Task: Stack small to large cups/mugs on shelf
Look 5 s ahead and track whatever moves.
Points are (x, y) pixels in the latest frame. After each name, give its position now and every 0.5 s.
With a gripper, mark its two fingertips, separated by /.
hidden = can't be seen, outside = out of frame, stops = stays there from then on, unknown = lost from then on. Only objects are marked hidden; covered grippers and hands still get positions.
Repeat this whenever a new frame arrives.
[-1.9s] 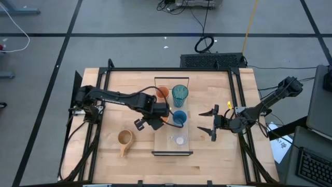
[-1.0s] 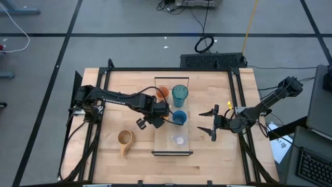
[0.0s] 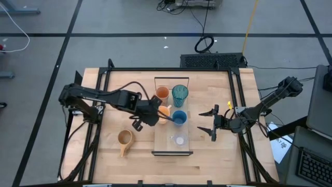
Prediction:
robot's left gripper: (157, 116)/(155, 118) (148, 116)/(146, 119) (138, 122)/(136, 126) (128, 128)/(127, 132) (122, 133)/(121, 137) (121, 132)/(122, 136) (129, 138)/(130, 141) (131, 138)/(132, 141) (129, 139)/(131, 141) (129, 141)/(131, 144) (131, 143)/(131, 144)

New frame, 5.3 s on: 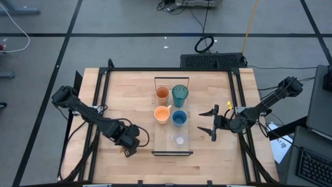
wooden cup with handle: (129, 138) (135, 132) (139, 131) (149, 133) (156, 133) (158, 134) (159, 134) (161, 135) stops
robot's left gripper: (130, 141)/(130, 142) (138, 136)/(138, 136) (140, 136)/(140, 137) (148, 140)/(148, 141) (157, 142)/(156, 142) (158, 141)/(158, 142) (159, 140)/(159, 140) (161, 139)/(161, 140) (163, 139)/(163, 140) (164, 139)/(164, 141) (164, 134)/(164, 138)

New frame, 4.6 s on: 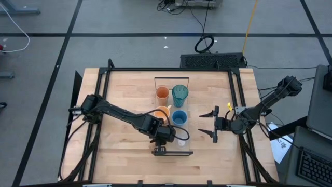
robot's left gripper: (164, 138)/(164, 141) (164, 132)/(164, 136) (158, 113)/(158, 114) (154, 105)/(154, 106) (147, 107)/(147, 108) (144, 109)/(144, 109) (144, 110)/(144, 110) (142, 111)/(142, 112) (139, 111)/(139, 111) (136, 111)/(136, 111) (135, 111)/(135, 111)
robot's right gripper: (198, 129)/(199, 117) (197, 127)/(199, 115) (201, 117)/(202, 109) (201, 116)/(201, 115) (200, 115)/(200, 115) (201, 116)/(201, 116) (202, 117)/(202, 117) (204, 117)/(204, 117) (205, 117)/(205, 117) (208, 116)/(208, 116) (210, 117)/(210, 117)

